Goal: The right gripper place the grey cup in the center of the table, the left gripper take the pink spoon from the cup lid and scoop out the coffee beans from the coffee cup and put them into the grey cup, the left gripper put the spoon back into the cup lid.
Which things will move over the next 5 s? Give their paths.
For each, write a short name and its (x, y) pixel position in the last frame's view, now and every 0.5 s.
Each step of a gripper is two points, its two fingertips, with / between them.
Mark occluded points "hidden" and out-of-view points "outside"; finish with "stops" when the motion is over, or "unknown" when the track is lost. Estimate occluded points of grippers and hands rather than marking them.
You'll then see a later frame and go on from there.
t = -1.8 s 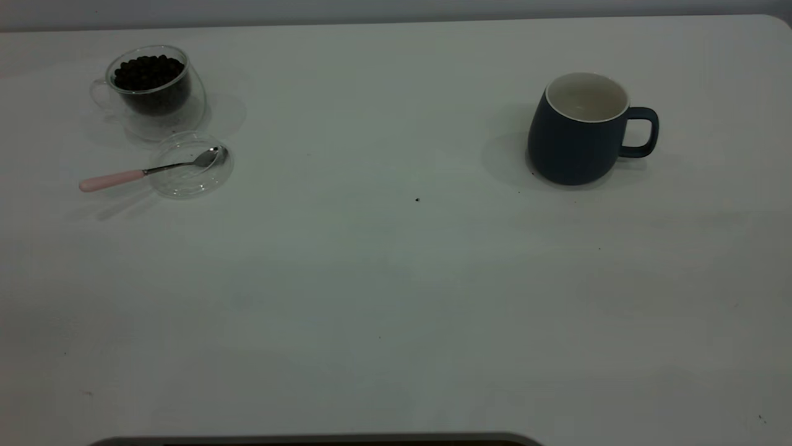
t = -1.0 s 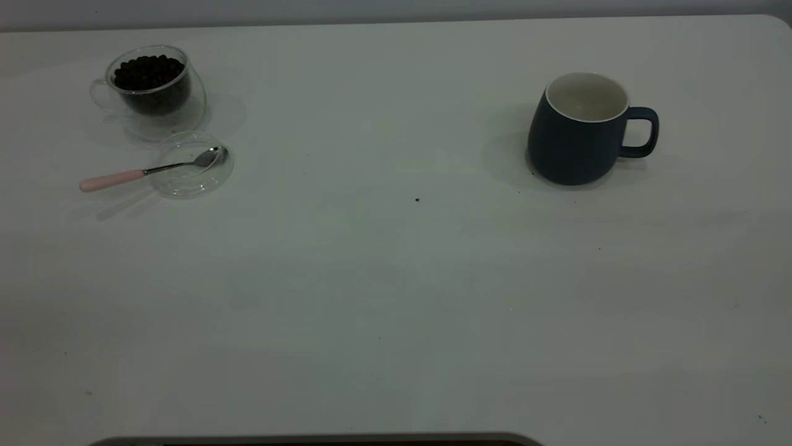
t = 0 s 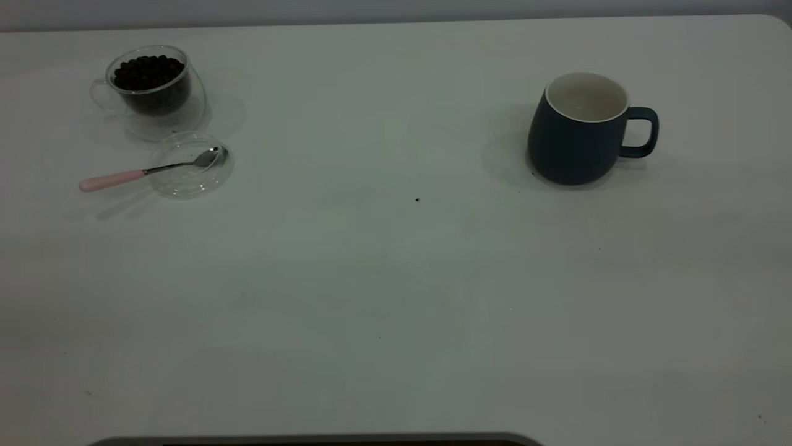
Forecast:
dark grey mug: (585, 129) (585, 129) (585, 129) (585, 129) (549, 134) (442, 147) (410, 149) stops
robot's right gripper: outside outside (773, 56)/outside (665, 126)/(678, 84) (592, 148)/(599, 106) (464, 153)/(484, 116) (400, 112)/(432, 83) outside outside outside outside

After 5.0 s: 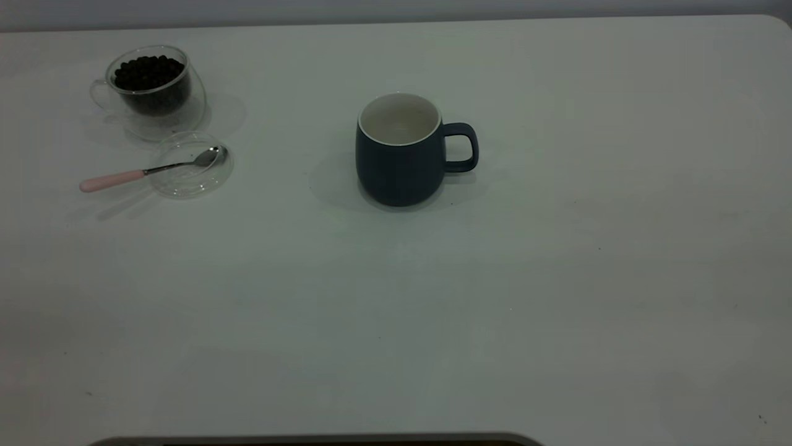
robot's left gripper: outside outside outside outside outside outside (41, 41)/(98, 2) outside/(19, 4) (24, 171)/(32, 123) (31, 219)/(39, 172) (64, 209)/(63, 165)

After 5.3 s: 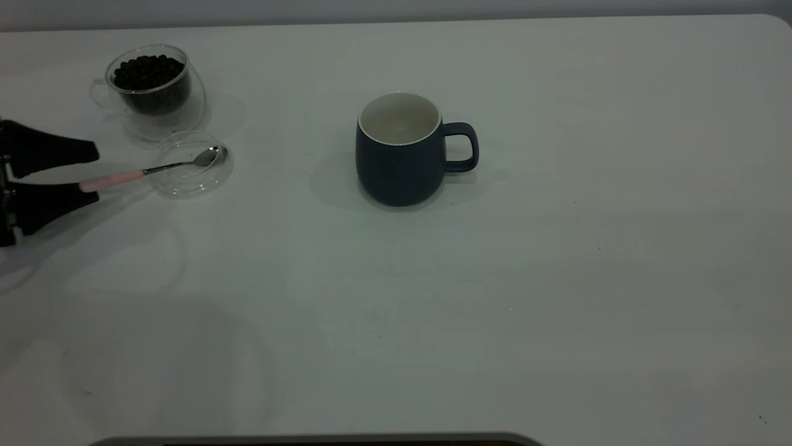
pink-handled spoon: (153, 170) (153, 170) (153, 167) (155, 161) (150, 167) (103, 105) (52, 47) (47, 59) (58, 63) (68, 72) (79, 81)
robot's left gripper: (91, 195)/(91, 153) (113, 201)/(116, 160) (112, 179)/(112, 168) (113, 170)/(112, 161) (100, 171)/(101, 161) (43, 105)/(46, 95) outside outside (10, 60)/(16, 55) (29, 79)/(35, 74) (44, 95)/(48, 89)

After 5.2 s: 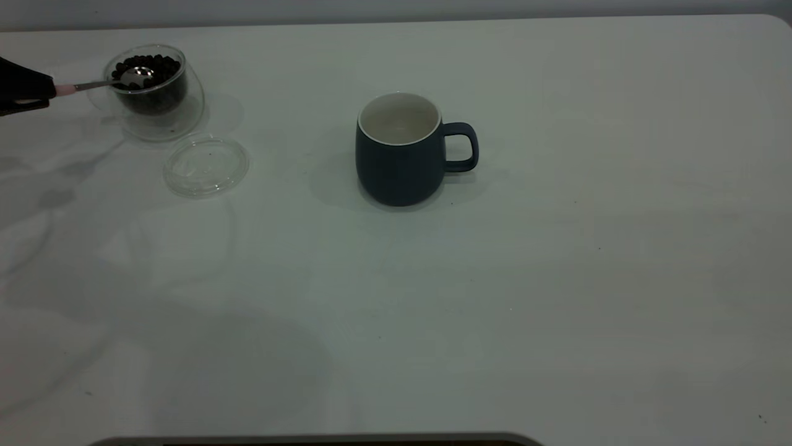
robot's left gripper: (40, 94)/(45, 87) (21, 86)/(24, 78) (32, 85)/(33, 75) (46, 95)/(47, 85) (36, 101)/(38, 93) (36, 104)/(39, 96) (26, 87)/(30, 80) (16, 84)/(19, 77) (56, 81)/(61, 74) (46, 81)/(50, 73) (31, 91)/(33, 82)

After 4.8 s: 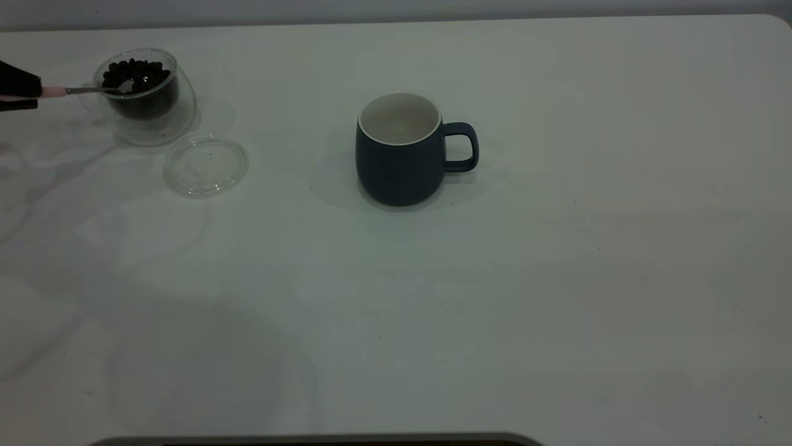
pink-handled spoon: (75, 90) (77, 78) (59, 66) (52, 55) (52, 55) (78, 55) (172, 48) (262, 45) (314, 51) (323, 54) (323, 56)
robot's left gripper: (30, 94)/(33, 86) (32, 83)/(34, 74) (9, 73)/(9, 64) outside outside (28, 63)/(27, 53) (124, 54)/(124, 44) (228, 49)/(228, 38) (275, 57)/(276, 46) (278, 56)/(279, 49) (275, 61)/(277, 59)

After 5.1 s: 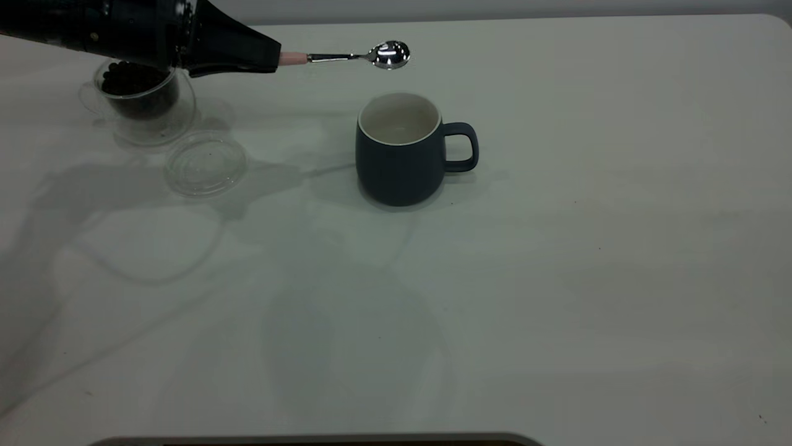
pink-handled spoon: (323, 57) hidden (97, 74) (107, 117) (125, 188) (133, 172) (159, 170) (155, 167) (162, 170) (168, 170) (171, 170)
robot's left gripper: (276, 59)/(278, 57) (240, 4)/outside (100, 48)/(99, 36) (27, 145)/(28, 134) (79, 208)/(80, 198) (89, 193)/(89, 183) (119, 191)/(120, 182) (115, 185)/(115, 176) (122, 193)/(125, 166) (123, 205)/(128, 166) (83, 191)/(101, 157)

